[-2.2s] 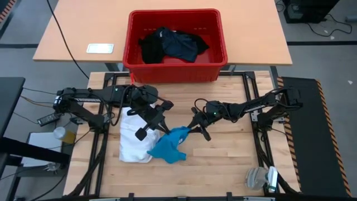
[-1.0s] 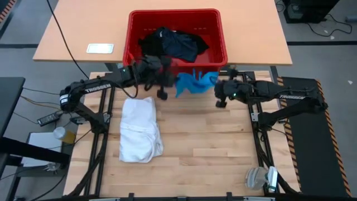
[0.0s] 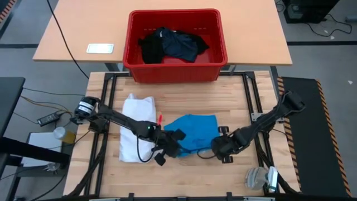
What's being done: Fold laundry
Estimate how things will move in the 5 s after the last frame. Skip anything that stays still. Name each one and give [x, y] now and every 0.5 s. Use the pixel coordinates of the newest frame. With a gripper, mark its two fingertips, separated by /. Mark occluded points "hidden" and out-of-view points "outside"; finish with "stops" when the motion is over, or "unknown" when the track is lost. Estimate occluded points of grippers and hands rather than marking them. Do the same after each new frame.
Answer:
blue garment: [193, 134] [196, 140] [196, 140] [196, 140] [197, 140] [197, 140] [196, 139] [196, 139] [197, 139] [196, 145] [193, 151]
robot's left gripper: [180, 155]/[179, 155] [179, 158]/[177, 160] [173, 139]/[170, 143] [178, 137]/[175, 140] [172, 130]/[168, 133] [171, 126]/[167, 128] [169, 128]/[168, 128] [167, 127]/[167, 127] [167, 127]/[167, 127] [168, 129]/[168, 129] [166, 129]/[165, 130]
robot's right gripper: [220, 147]/[220, 146] [223, 156]/[223, 151] [221, 159]/[222, 149] [198, 159]/[197, 149] [197, 158]/[197, 149] [192, 163]/[192, 154] [190, 168]/[188, 160] [188, 172]/[186, 162] [188, 168]/[187, 165] [198, 173]/[198, 172] [192, 179]/[192, 179]

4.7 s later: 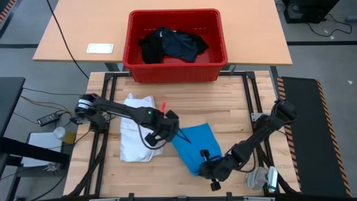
blue garment: [196, 147] [191, 153] [195, 154] stops
robot's left gripper: [167, 130]/[167, 130] [170, 130]/[169, 130] [180, 131]/[179, 131] [185, 131]/[185, 131] [191, 131]/[191, 132] [194, 131]/[192, 133] [188, 136]/[183, 143] [192, 139]/[189, 145] [189, 141]/[186, 146] [187, 142]/[184, 148] [187, 143]/[184, 148]
robot's right gripper: [196, 175]/[196, 174] [194, 178]/[193, 177] [197, 181]/[197, 180] [201, 179]/[200, 179] [202, 178]/[202, 177] [202, 178]/[201, 177] [202, 176]/[202, 176] [202, 175]/[202, 174] [206, 177]/[206, 176] [210, 170]/[210, 170] [218, 168]/[218, 163]

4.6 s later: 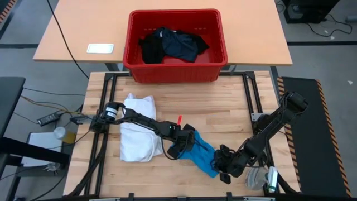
blue garment: [197, 153] [197, 153] [196, 152] [195, 151] [195, 150] [193, 150] [191, 150] [192, 149] [193, 148] [194, 143] [194, 137]
robot's left gripper: [188, 142]/[184, 148] [187, 143]/[184, 148] [185, 143]/[181, 148] [181, 140]/[178, 145] [182, 137]/[178, 142] [190, 150]/[186, 156] [200, 165]/[197, 171] [178, 156]/[176, 162] [174, 153]/[171, 159] [179, 124]/[178, 130] [185, 142]/[181, 145]
robot's right gripper: [213, 169]/[213, 168] [222, 166]/[223, 159] [215, 163]/[216, 154] [207, 166]/[207, 158] [214, 168]/[214, 162] [208, 155]/[210, 148] [211, 141]/[214, 136] [205, 147]/[208, 141] stops

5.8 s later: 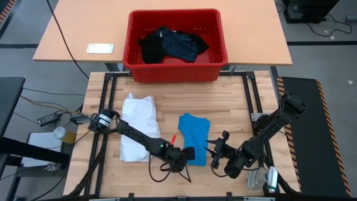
blue garment: [194, 140] [194, 140] [194, 140] [193, 141] [183, 147] [180, 155] [180, 154] [180, 155] [181, 156] [182, 151] [183, 140]
robot's left gripper: [190, 155]/[183, 156] [191, 159]/[184, 160] [191, 160]/[183, 160] [187, 160]/[186, 161] [183, 168]/[183, 168] [178, 177]/[177, 177] [177, 177]/[177, 177] [178, 171]/[178, 171] [177, 173]/[177, 174] [178, 174]/[173, 181] [182, 166]/[178, 172]
robot's right gripper: [204, 147]/[206, 141] [204, 147]/[206, 141] [204, 147]/[206, 141] [204, 147]/[206, 141] [200, 149]/[202, 143] [186, 159]/[186, 152] [185, 156]/[185, 151] [188, 163]/[188, 158] [189, 164]/[189, 159] [187, 155]/[188, 151] [186, 145]/[189, 141]

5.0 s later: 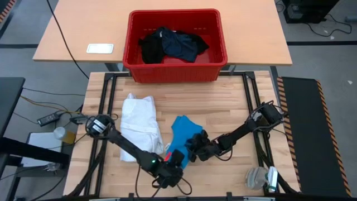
blue garment: [183, 140] [182, 140] [182, 140] [183, 139] [185, 142] [186, 149] [188, 152] [189, 153] stops
robot's left gripper: [182, 166]/[178, 172] [178, 159]/[175, 167] [178, 156]/[174, 163] [176, 155]/[175, 157] [175, 155]/[175, 155] [177, 160]/[177, 160] [185, 157]/[185, 157] [184, 161]/[184, 161] stops
robot's right gripper: [186, 145]/[189, 141] [186, 144]/[189, 141] [186, 144]/[189, 141] [186, 145]/[188, 141] [186, 150]/[188, 146] [188, 162]/[188, 158] [189, 166]/[189, 162] [190, 166]/[190, 162] [193, 164]/[193, 159] [199, 157]/[201, 153] [203, 140]/[205, 138]

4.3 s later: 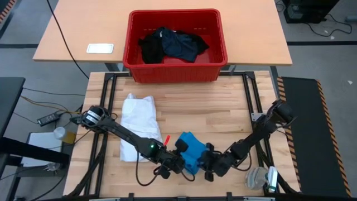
robot's left gripper: [183, 160]/[183, 160] [183, 160]/[183, 160] [184, 159]/[184, 159] [190, 149]/[190, 149] [194, 143]/[194, 143] [196, 137]/[195, 139] [194, 142]/[190, 150] [192, 145]/[190, 152] stops
robot's right gripper: [196, 166]/[196, 161] [202, 146]/[204, 142] [201, 142]/[202, 139] [201, 144]/[202, 142] [201, 145]/[202, 143] [201, 145]/[202, 143] [201, 145]/[202, 142] [201, 145]/[202, 142] [207, 144]/[208, 142] [211, 145]/[212, 143] [198, 148]/[199, 146]

